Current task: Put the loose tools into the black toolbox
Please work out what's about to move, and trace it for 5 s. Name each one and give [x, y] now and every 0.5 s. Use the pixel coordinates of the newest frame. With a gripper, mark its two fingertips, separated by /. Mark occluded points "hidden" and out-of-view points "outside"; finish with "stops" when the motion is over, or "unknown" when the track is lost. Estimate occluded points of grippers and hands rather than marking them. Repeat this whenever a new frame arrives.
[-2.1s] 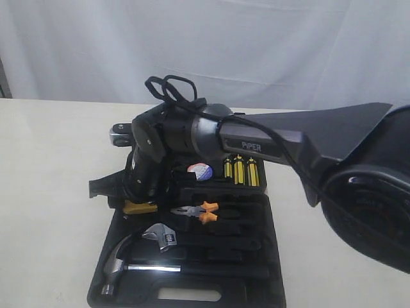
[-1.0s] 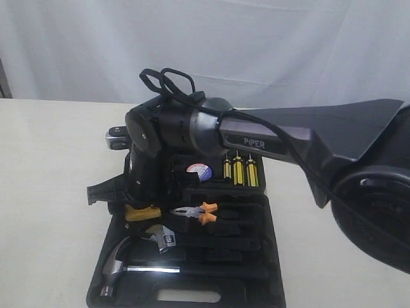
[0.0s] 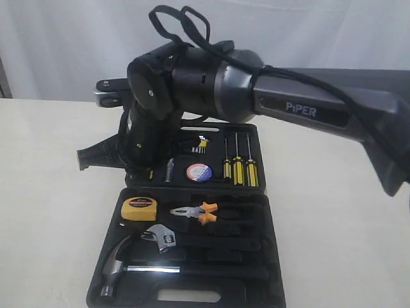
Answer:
black toolbox: [190, 217] [190, 217] [190, 217] [190, 217] [190, 217] [191, 216] [192, 214] [191, 217] [186, 226] [182, 235] [178, 242]
robot's right gripper: [132, 175]/[137, 174] [125, 216]/[127, 215] [134, 161]/[135, 161] [182, 264]/[182, 262] outside/[180, 295] outside/[182, 294] outside/[189, 287] [187, 307]/[188, 292] [133, 269]/[138, 254] [208, 173]/[215, 164] [215, 212]/[244, 178]

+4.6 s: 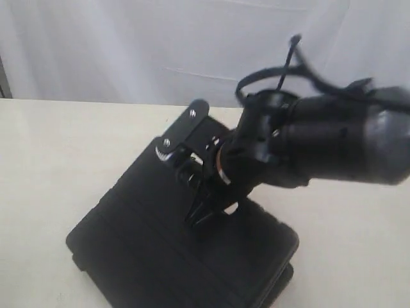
black toolbox: [181, 237] [177, 243] [173, 249] stops
robot's right gripper: [211, 192]/[218, 183] [228, 189]/[256, 158] [295, 70]/[299, 67] outside outside outside outside outside outside outside outside

